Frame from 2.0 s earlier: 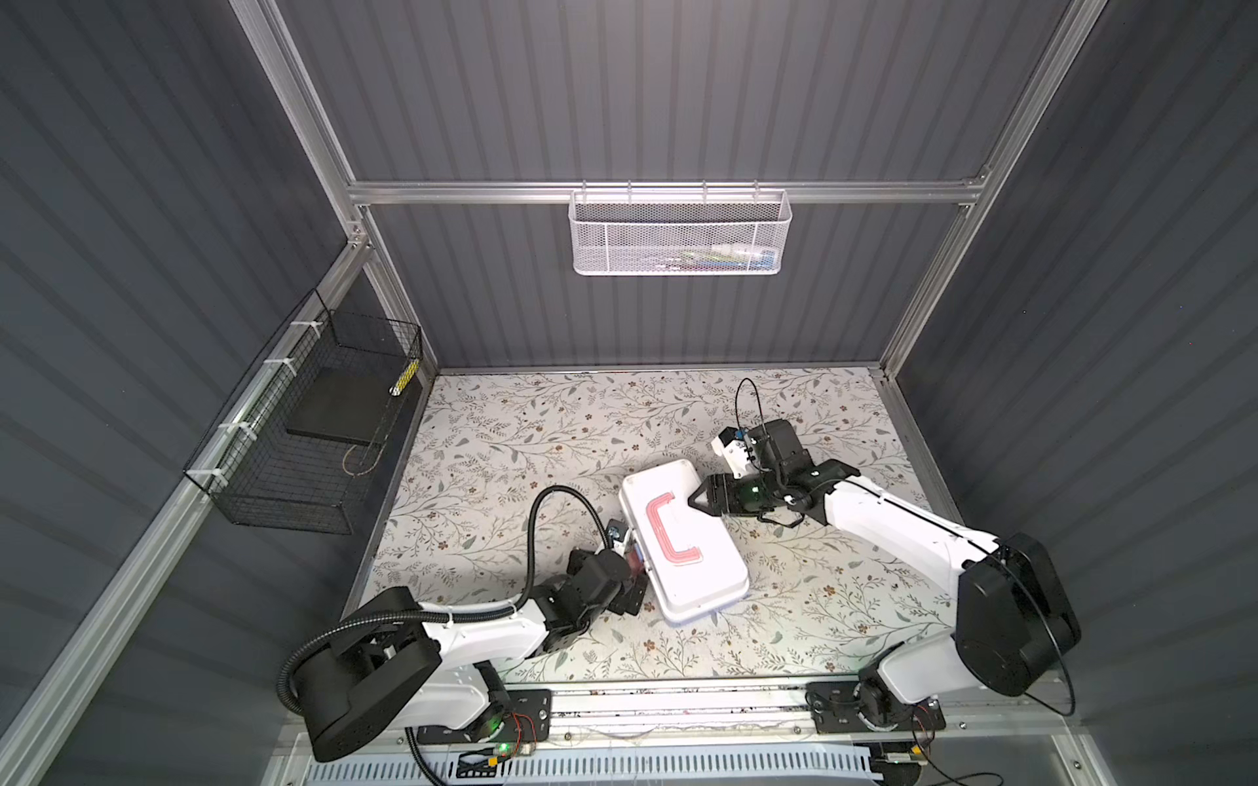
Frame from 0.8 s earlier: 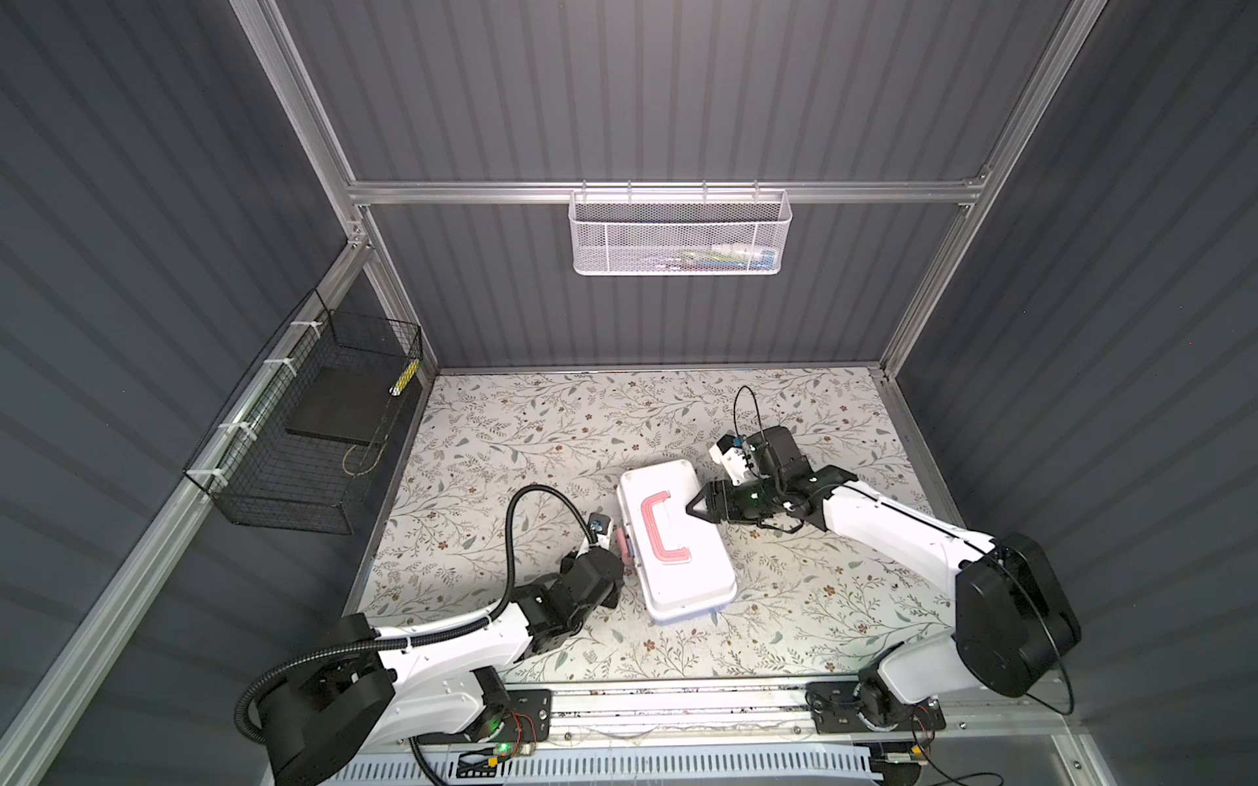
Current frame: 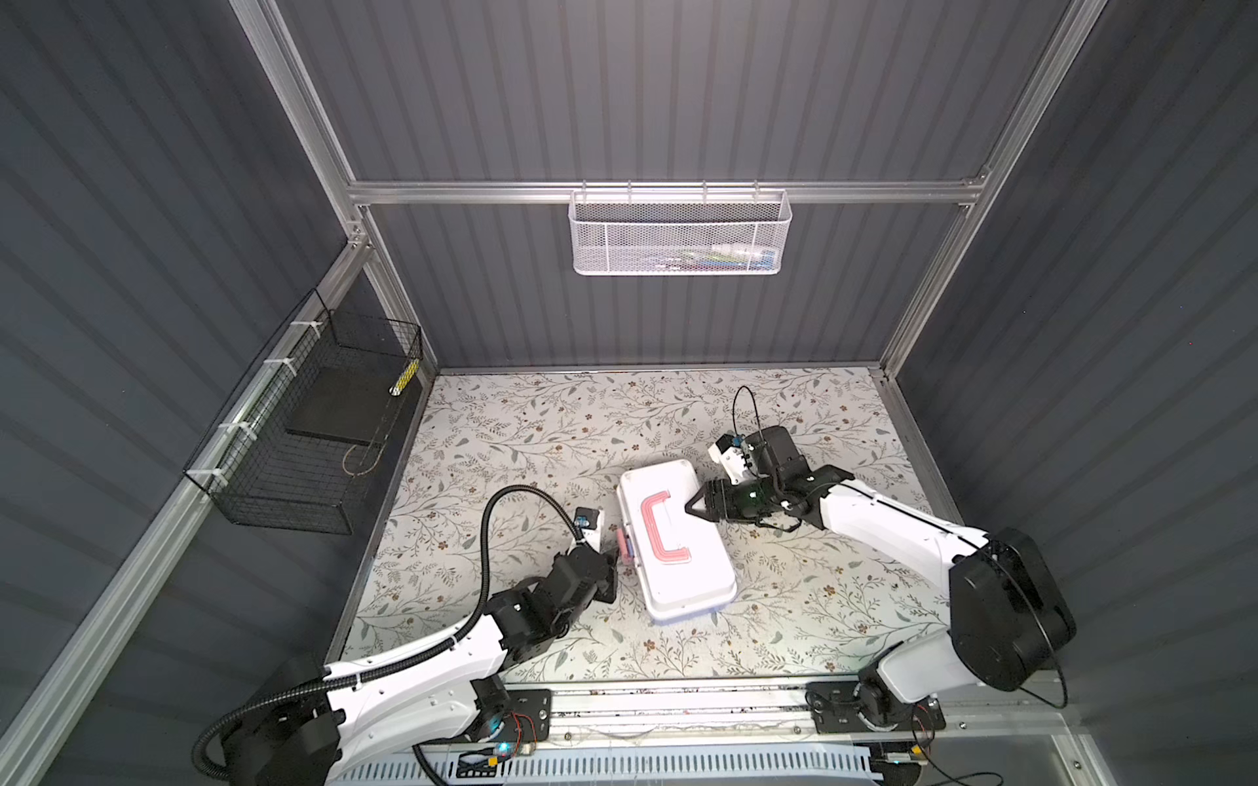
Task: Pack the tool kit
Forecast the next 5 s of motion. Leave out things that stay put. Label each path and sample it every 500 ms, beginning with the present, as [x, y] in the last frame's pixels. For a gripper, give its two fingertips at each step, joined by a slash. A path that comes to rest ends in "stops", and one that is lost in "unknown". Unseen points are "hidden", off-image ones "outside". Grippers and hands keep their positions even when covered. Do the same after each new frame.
robot's left gripper: [599, 547]/[617, 551] [605, 546]/[625, 549] [606, 551]/[626, 553] [605, 546]/[626, 548] [599, 538]/[619, 539] [603, 558]/[619, 558] [633, 576]/[648, 579] [631, 567]/[664, 578] [624, 571]/[670, 588] [601, 557]/[649, 572] [586, 556]/[633, 563]
robot's right gripper: [685, 510]/[706, 511] [685, 510]/[706, 511] [685, 510]/[706, 511] [685, 510]/[706, 511] [685, 510]/[706, 512] [685, 509]/[706, 511] [687, 504]/[708, 506] [698, 502]/[719, 504] [705, 509]/[726, 511] [709, 522]/[729, 525] [705, 526]/[725, 529]

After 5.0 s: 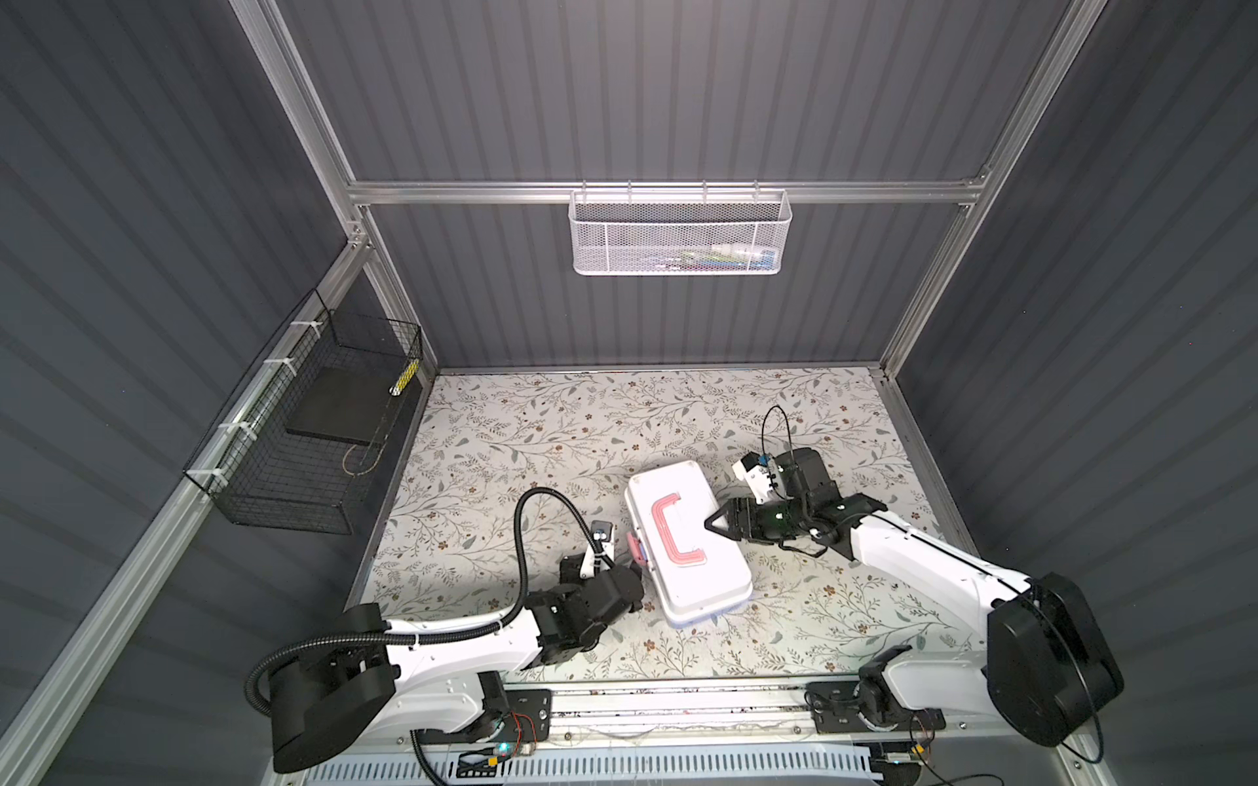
robot's left gripper: [586, 556]/[633, 563] [597, 549]/[639, 552] [609, 551]/[637, 549] [618, 548]/[641, 547] [622, 549]/[642, 548] [629, 552]/[642, 551] [630, 552]/[641, 552] [631, 553]/[643, 552] [635, 549]/[644, 549] [638, 550]/[644, 550] [626, 544]/[632, 544]

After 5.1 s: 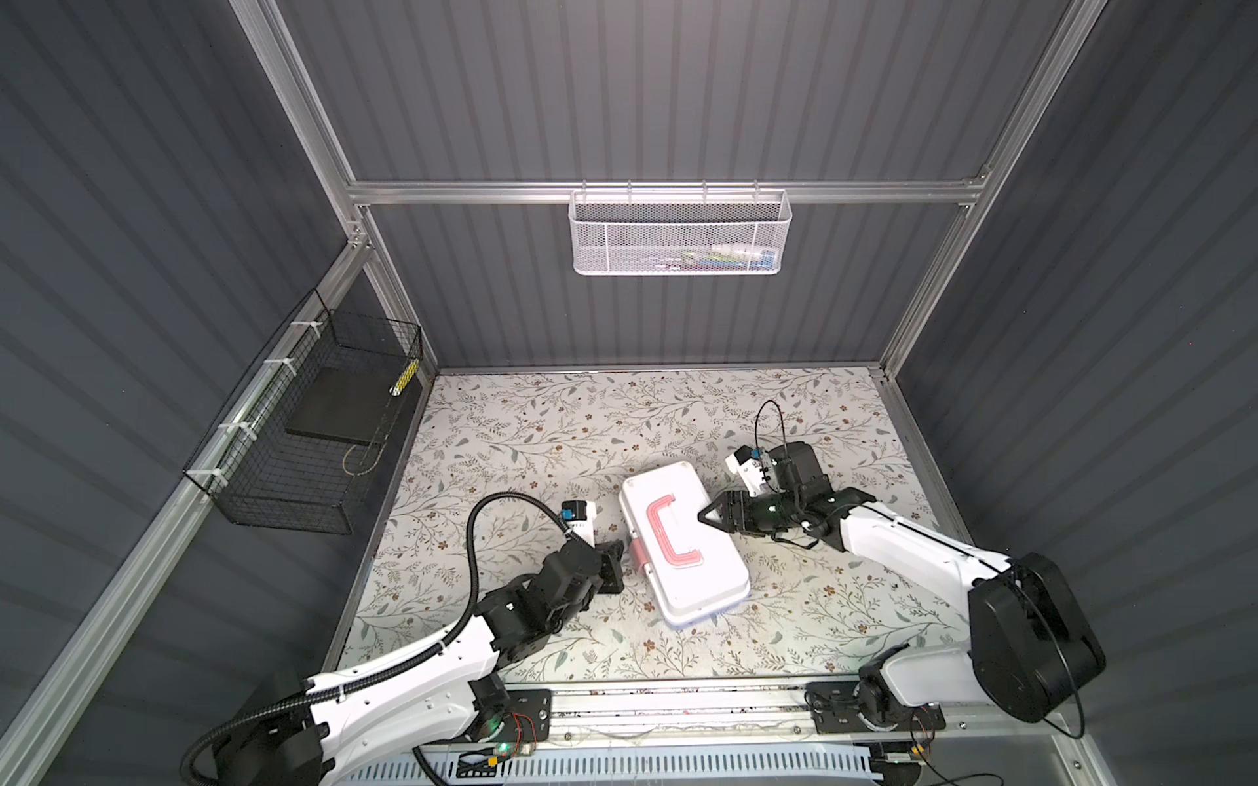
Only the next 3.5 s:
robot's left gripper: [618, 545]/[623, 544] [621, 564]/[622, 564] [636, 561]/[637, 561] [634, 553]/[635, 553] [454, 493]/[508, 475] [472, 498]/[520, 491] [492, 475]/[537, 473] [493, 476]/[538, 475]
robot's right gripper: [699, 518]/[717, 522] [702, 522]/[720, 525] [703, 524]/[720, 527] [706, 520]/[723, 523] [820, 479]/[853, 491] [850, 502]/[895, 517] [824, 467]/[875, 476] [825, 463]/[875, 471]

